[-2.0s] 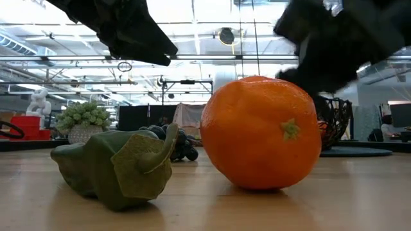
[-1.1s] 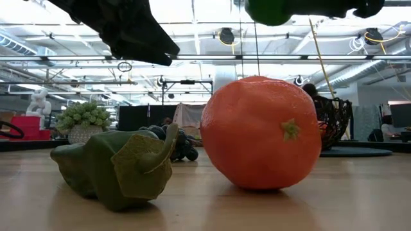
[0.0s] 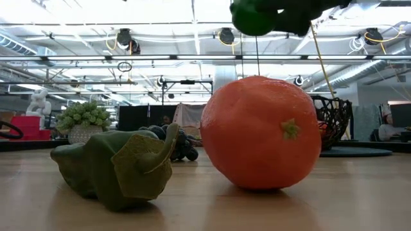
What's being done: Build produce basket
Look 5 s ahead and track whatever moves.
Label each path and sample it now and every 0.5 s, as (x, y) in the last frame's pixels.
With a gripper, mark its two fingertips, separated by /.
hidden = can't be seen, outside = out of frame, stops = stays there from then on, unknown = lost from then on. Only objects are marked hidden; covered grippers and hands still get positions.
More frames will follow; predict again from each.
green lime: (254, 15) (245, 1) (249, 12) (259, 61) hidden hidden hidden hidden hidden hidden hidden
robot's left gripper: outside (168, 10)/outside (167, 12)/(171, 2) (167, 11)/(171, 2) (167, 11)/(172, 1) (164, 14)/(169, 3) (90, 43)/(87, 19) outside outside outside outside
robot's right gripper: (258, 10)/(260, 27) outside/(251, 18) (250, 3)/(254, 29) (258, 62)/(271, 64) (261, 90)/(274, 92) (261, 64)/(273, 71) (269, 35)/(275, 49) stops

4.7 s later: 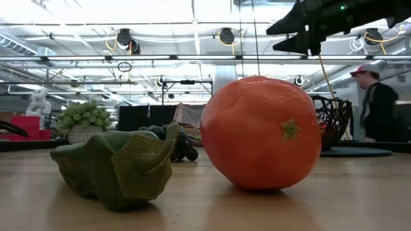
red-orange mango: hidden hidden hidden (85, 49) (144, 35) (204, 21) (231, 17) (236, 22) (238, 23) (259, 29) (264, 24)
robot's left gripper: outside outside outside (123, 49)/(137, 34) (197, 20)/outside (235, 19)/outside (236, 23)/(246, 0) (245, 27)/(256, 4) (239, 23)/outside (202, 19)/outside (201, 19)/outside
robot's right gripper: (268, 32)/(275, 47) (268, 32)/(275, 47) (268, 32)/(275, 47) (266, 27)/(271, 43) (246, 27)/(246, 51) (238, 20)/(234, 47) (233, 19)/(231, 47) (232, 20)/(231, 45) (233, 24)/(232, 44) (257, 39)/(256, 49) (269, 40)/(261, 35)

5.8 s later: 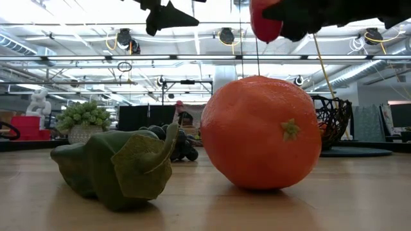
red-orange mango: (266, 10) (261, 12) (261, 42) (260, 72) (260, 90) hidden hidden hidden hidden hidden hidden
robot's left gripper: (200, 22)/outside (200, 20)/outside (200, 22)/outside (200, 22)/outside (200, 19)/outside (195, 29)/(202, 7) (191, 39)/(194, 22) (181, 36)/(167, 1) (58, 67)/outside outside outside
robot's right gripper: (262, 15)/(259, 27) (255, 10)/(256, 33) (251, 42)/(259, 55) (255, 76)/(265, 83) (257, 99)/(269, 105) (258, 63)/(267, 77) (305, 28)/(291, 59) (311, 29)/(293, 59) (308, 31)/(292, 60) (306, 24)/(290, 54) (306, 23)/(289, 53)

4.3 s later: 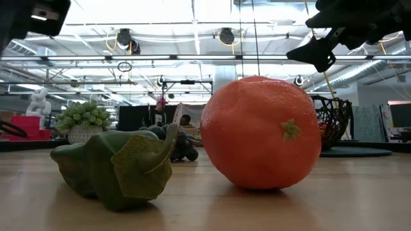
long dark purple eggplant: hidden hidden hidden hidden hidden (207, 50) (220, 36) (224, 28) (224, 28) (229, 23) (245, 24)
robot's left gripper: outside outside outside (102, 77)/(75, 86) (195, 56)/(191, 62) (208, 60)/(208, 63) (225, 43)/(228, 42) (234, 32)/(237, 29) (232, 32)/(239, 25) (221, 13)/outside (194, 13)/outside
robot's right gripper: (307, 24)/(290, 54) (306, 23)/(289, 54) (306, 22)/(289, 53) (292, 15)/(281, 44) (271, 21)/(262, 42) (252, 37)/(250, 48) (251, 13)/(246, 25) (250, 12)/(247, 19) (250, 10)/(248, 16) (252, 10)/(250, 16) (268, 6)/(265, 15)

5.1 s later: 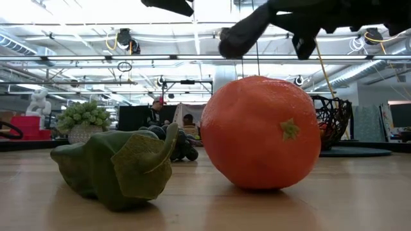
long dark purple eggplant: (249, 28) (254, 30) (258, 44) (261, 53) (264, 62) (273, 71) (288, 81) (302, 93) (312, 110) (314, 119) (316, 122)
robot's left gripper: (193, 13)/outside (193, 13)/(196, 0) (193, 14)/(196, 1) (193, 14)/(196, 1) (193, 14)/(196, 0) (193, 13)/outside (194, 13)/outside (194, 13)/outside (194, 15)/outside (197, 13)/outside (197, 11)/outside
robot's right gripper: (272, 9)/(269, 19) (277, 9)/(274, 18) (280, 23)/(275, 28) (264, 28)/(264, 34) (263, 42)/(265, 45) (279, 51)/(281, 53) (297, 66)/(300, 66) (302, 79)/(305, 79) (311, 96)/(315, 96) (309, 98)/(319, 97) (303, 60)/(308, 68)

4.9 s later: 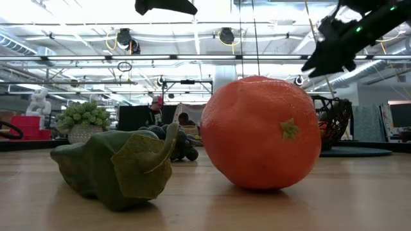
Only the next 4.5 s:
green pepper: (114, 168) (114, 168) (114, 168) (114, 168) (139, 164) (127, 131) (119, 112) hidden hidden hidden
robot's left gripper: (198, 12)/outside outside (175, 22)/outside (126, 116)/(48, 121) (144, 162)/(91, 192) (133, 168)/(107, 182) (123, 36)/(92, 21) outside outside outside
robot's right gripper: (303, 69)/(310, 75) (309, 44)/(310, 55) (310, 38)/(306, 49) (301, 27)/(296, 37) (300, 29)/(294, 39) (300, 29)/(294, 39) (300, 29)/(294, 39) (298, 26)/(293, 37) (299, 17)/(294, 29) outside/(297, 8)

